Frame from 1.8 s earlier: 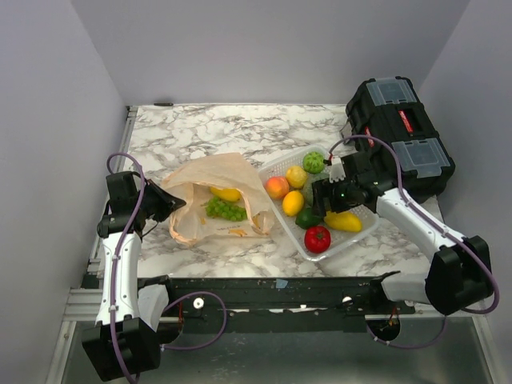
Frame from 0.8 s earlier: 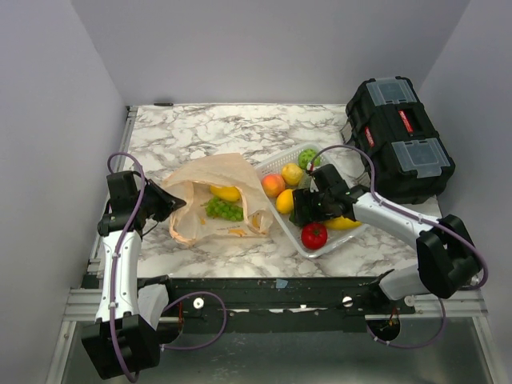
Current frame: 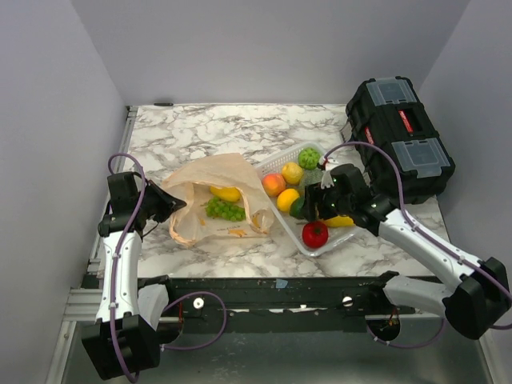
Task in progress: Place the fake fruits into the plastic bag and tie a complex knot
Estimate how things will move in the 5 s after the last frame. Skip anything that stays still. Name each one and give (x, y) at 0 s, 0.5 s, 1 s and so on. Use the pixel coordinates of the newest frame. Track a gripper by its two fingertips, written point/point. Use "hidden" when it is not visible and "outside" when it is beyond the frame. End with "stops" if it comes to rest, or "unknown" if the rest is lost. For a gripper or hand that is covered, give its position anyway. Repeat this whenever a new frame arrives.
dark green avocado: (301, 208) (301, 212) (301, 215) (302, 218) (291, 190) (250, 199) hidden hidden (200, 194) stops
robot's right gripper: (300, 212)/(317, 207) (283, 208)/(298, 191) (301, 229)/(304, 202) (299, 228)/(301, 203) (294, 211)/(297, 193) (239, 224)/(238, 201) (212, 217)/(217, 198) (205, 216)/(212, 188) (253, 251)/(249, 219) (308, 230)/(317, 209) (314, 245)/(324, 225)

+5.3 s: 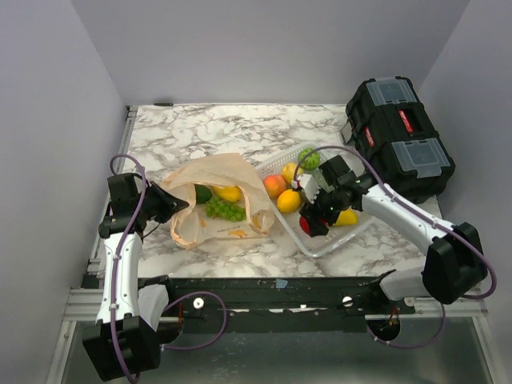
peach plastic bag with banana print: (218, 200) (218, 200) (218, 200) (218, 198) (218, 198) (218, 198) (218, 198) (206, 190) (202, 193) (219, 205) (235, 197)
dark green avocado: (200, 194) (200, 194) (200, 194) (200, 196) (200, 196) (200, 196) (200, 196) (199, 196) hidden (209, 223) (214, 222)
red tomato: (313, 223) (259, 210) (219, 218) hidden (238, 190) (238, 190) (238, 190) (235, 196) hidden (240, 220) (245, 201)
elongated yellow fruit: (226, 192) (226, 192) hidden (216, 190) (212, 188) (211, 188) (211, 188) (211, 185) hidden (223, 213) (223, 203)
green grape bunch: (226, 210) (226, 210) hidden (224, 209) (222, 209) (222, 209) (222, 209) (222, 211) hidden (229, 231) (244, 218)
robot's left gripper: (187, 203)/(187, 202) (188, 204)/(188, 203) (188, 204)/(188, 204) (189, 204)/(189, 204) (188, 201)/(188, 201) (188, 201)/(188, 201) (187, 201)/(188, 201) (173, 172)/(173, 172) (155, 167)/(167, 168) (151, 166)/(177, 172) (174, 188)/(193, 195)
robot's right gripper: (311, 232)/(319, 217) (261, 226)/(262, 202) (226, 229)/(229, 207) (241, 203)/(248, 175) (242, 237)/(237, 210) (265, 245)/(264, 223) (246, 230)/(247, 219) (225, 178)/(225, 177) (236, 159)/(236, 159) (246, 146)/(247, 145) (275, 114)/(276, 114)

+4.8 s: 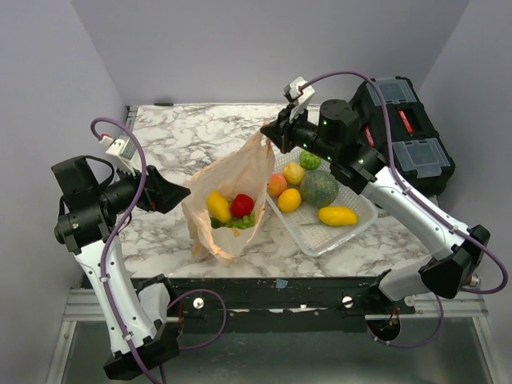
peach plastic bag with banana print: (229, 200) (246, 192) (249, 184) (254, 182) (252, 182) (248, 182) (245, 187) (245, 180) (249, 178) (247, 178) (223, 170)
dark green avocado: (214, 222) hidden hidden hidden hidden hidden (226, 208) hidden hidden hidden hidden
red tomato: (242, 206) (250, 195) (251, 191) (252, 192) (253, 191) (253, 192) (249, 182) (252, 183) (254, 185) (252, 185) hidden
elongated yellow fruit: (218, 206) (230, 198) (234, 191) (235, 190) hidden hidden (234, 185) (234, 185) (237, 185) (238, 187) hidden
green grape bunch: (238, 222) (252, 211) (255, 206) (258, 206) hidden (259, 201) (243, 205) (250, 204) (255, 204) (249, 202) hidden
robot's left gripper: (167, 181)/(189, 188) (196, 202)/(212, 223) (225, 223)/(228, 261) (254, 217)/(258, 253) (279, 208)/(288, 245) (229, 146)/(233, 151) (202, 166)/(217, 201) (243, 203)/(242, 237) (248, 181)/(253, 202) (255, 177)/(258, 184) (171, 121)/(172, 121)
robot's right gripper: (262, 127)/(263, 127) (285, 104)/(286, 104) (287, 102)/(288, 102) (285, 104)/(286, 104) (284, 104)/(285, 104) (280, 105)/(281, 104) (268, 101)/(268, 100) (267, 108)/(268, 108) (267, 111)/(267, 110) (265, 113)/(265, 113) (262, 99)/(262, 98)

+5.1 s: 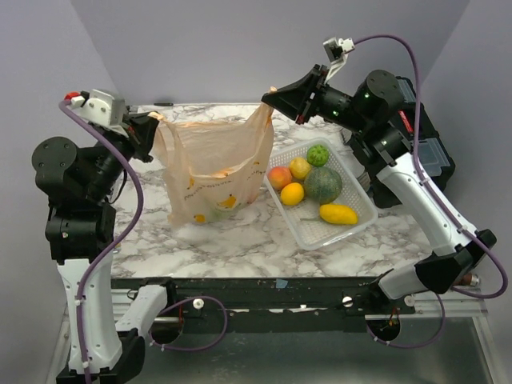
peach plastic bag with banana print: (217, 168) (226, 183) (231, 187) (232, 188) (232, 189) (233, 190) (230, 192) (228, 194) (225, 196) (223, 201) (223, 201)
robot's left gripper: (160, 112)/(161, 112) (159, 138)/(161, 138) (155, 147)/(178, 174) (223, 138)/(237, 171) (256, 122)/(271, 147) (268, 144)/(269, 144) (266, 150)/(266, 151) (269, 154)/(269, 154) (253, 143)/(260, 175) (258, 149)/(269, 182) (230, 166)/(230, 166)
robot's right gripper: (263, 95)/(263, 95) (265, 126)/(265, 125) (265, 124)/(265, 124) (262, 131)/(263, 130) (261, 134)/(261, 133) (260, 135)/(262, 129) (276, 164)/(284, 137) (262, 173)/(266, 154) (259, 166)/(259, 166) (262, 166)/(262, 165) (269, 170)/(270, 169)

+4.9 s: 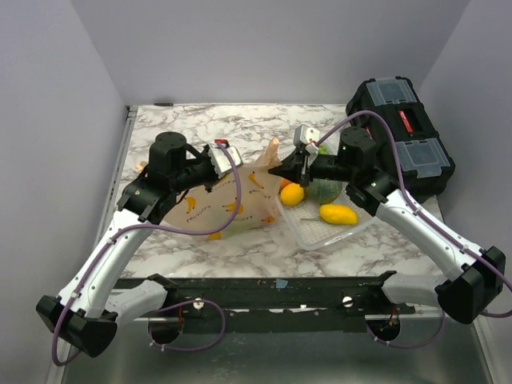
peach plastic bag with banana print: (222, 201) (225, 202) (229, 204) (235, 210) (232, 210) (231, 210) (229, 201) (222, 190) (234, 199) stops
robot's left gripper: (236, 165)/(237, 167) (234, 175)/(234, 175) (233, 191)/(233, 191) (236, 205)/(240, 215) (240, 153)/(253, 177) (253, 163)/(253, 163) (246, 151)/(246, 152) (215, 135)/(226, 144) (212, 150)/(223, 185) (228, 177)/(228, 206) (190, 172)/(202, 186)
robot's right gripper: (269, 169)/(269, 169) (263, 188)/(266, 157) (252, 169)/(252, 168) (249, 182)/(249, 182) (243, 187)/(243, 187) (240, 190)/(245, 172) (227, 172)/(233, 169) (231, 160)/(232, 160) (236, 175)/(236, 175) (238, 178)/(239, 178) (244, 179)/(244, 179)

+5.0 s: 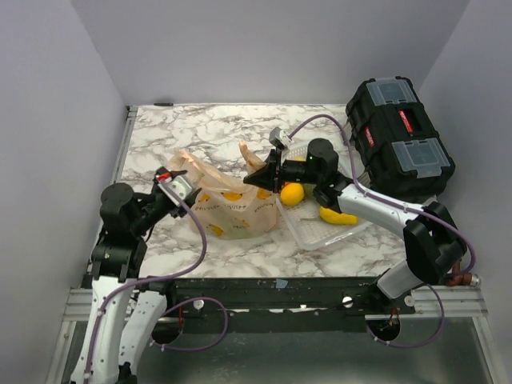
peach plastic bag with banana print: (231, 202) (232, 201) (237, 203) (243, 206) stops
robot's left gripper: (189, 171)/(202, 186) (223, 179)/(230, 214) (221, 186)/(223, 200) (232, 218)/(232, 218) (238, 215)/(237, 237) (223, 184)/(233, 219) (223, 200)/(213, 232) (235, 209)/(230, 222) (221, 205)/(221, 206) (224, 205)/(224, 207) (225, 204)/(226, 207)
robot's right gripper: (244, 179)/(244, 179) (245, 178)/(245, 178) (246, 177)/(246, 177) (242, 179)/(242, 179) (243, 188)/(243, 188) (241, 189)/(241, 189) (238, 190)/(239, 189) (239, 194)/(239, 193) (242, 190)/(250, 171) (260, 212)/(264, 193) (242, 220)/(242, 219)

